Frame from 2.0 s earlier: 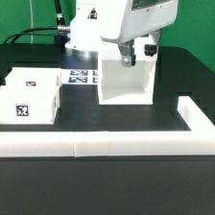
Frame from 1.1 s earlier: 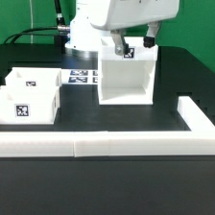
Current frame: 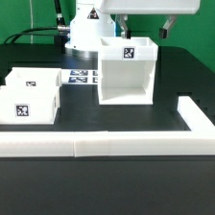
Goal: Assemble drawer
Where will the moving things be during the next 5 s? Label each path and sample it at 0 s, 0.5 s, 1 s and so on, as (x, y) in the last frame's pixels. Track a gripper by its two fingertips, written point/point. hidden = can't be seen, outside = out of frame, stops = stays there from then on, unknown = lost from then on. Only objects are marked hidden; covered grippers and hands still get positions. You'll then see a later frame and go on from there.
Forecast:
white drawer housing: (127, 71) (127, 71) (127, 71) (125, 71) (121, 71) (121, 71) (127, 82) (133, 93) (135, 95) (138, 94) (134, 93)
gripper: (130, 38)/(160, 38) (130, 42)/(161, 41) (129, 49)/(160, 47) (136, 52)/(154, 51) (144, 51)/(146, 51) (144, 51)/(146, 51) (151, 61)/(153, 61) (163, 72)/(166, 71) (165, 71)/(167, 71) (170, 71)/(172, 71) (165, 71)/(167, 71)

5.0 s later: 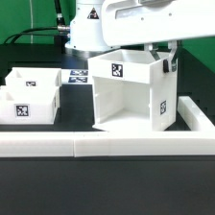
white drawer housing: (134, 93) (147, 91) (152, 91) (159, 96) (166, 99) (169, 100) stops
gripper: (165, 71)/(167, 71) (166, 69)/(168, 69) (164, 69)/(166, 69) (170, 75)/(172, 75) (182, 85)/(183, 85) (181, 84)/(185, 86) (177, 81)/(193, 85) (172, 59)/(198, 58) (160, 45)/(191, 41) (125, 46)/(167, 42) (107, 47)/(148, 41)

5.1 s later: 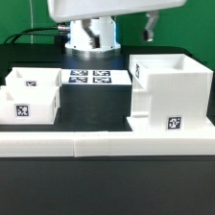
gripper: (96, 47)/(136, 42) (70, 60)/(109, 56) (57, 65)/(95, 61) (40, 81)/(77, 77) (36, 100)/(70, 98) (30, 112)/(65, 110) (39, 112)/(51, 112) (47, 112)/(49, 112) (49, 111)/(51, 111) (41, 110)/(59, 109) (33, 109)/(67, 108)

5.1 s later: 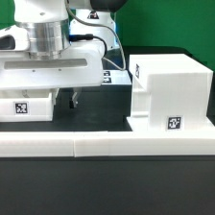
gripper: (33, 109)/(67, 107) (34, 109)/(68, 107) (32, 109)/(66, 108) (33, 105)/(66, 105) (32, 105)/(66, 103) (30, 100)/(64, 97) (32, 95)/(65, 91) (33, 99)/(65, 96) (35, 99)/(60, 97) (48, 98)/(50, 98) (48, 98)/(50, 98)

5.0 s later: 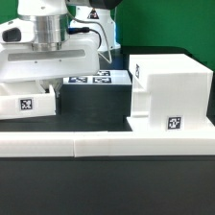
white drawer with knob: (26, 99) (35, 98) (42, 97) (60, 102) (68, 105) (80, 109) (92, 112) (100, 114) (103, 115) (109, 117) (114, 119)
gripper: (48, 98)/(50, 98) (64, 95)/(66, 95) (63, 96)/(65, 96) (72, 99)/(74, 98) (69, 99)/(70, 98) (68, 103)/(69, 102) (80, 106)/(80, 105) (82, 109)/(82, 108) (89, 110)/(89, 109) (93, 110)/(93, 110) (97, 113)/(97, 112)

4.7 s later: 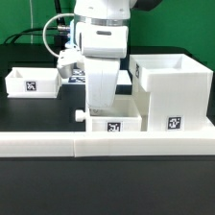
white drawer with knob: (113, 118) (114, 120) (117, 119) (118, 119) (117, 118) (117, 118) (117, 118) (117, 119) (118, 119) (117, 119) (119, 119)
gripper: (94, 112)/(94, 111) (97, 113)/(97, 112) (100, 114)/(100, 113) (100, 114)/(100, 113) (98, 114)/(98, 113) stops

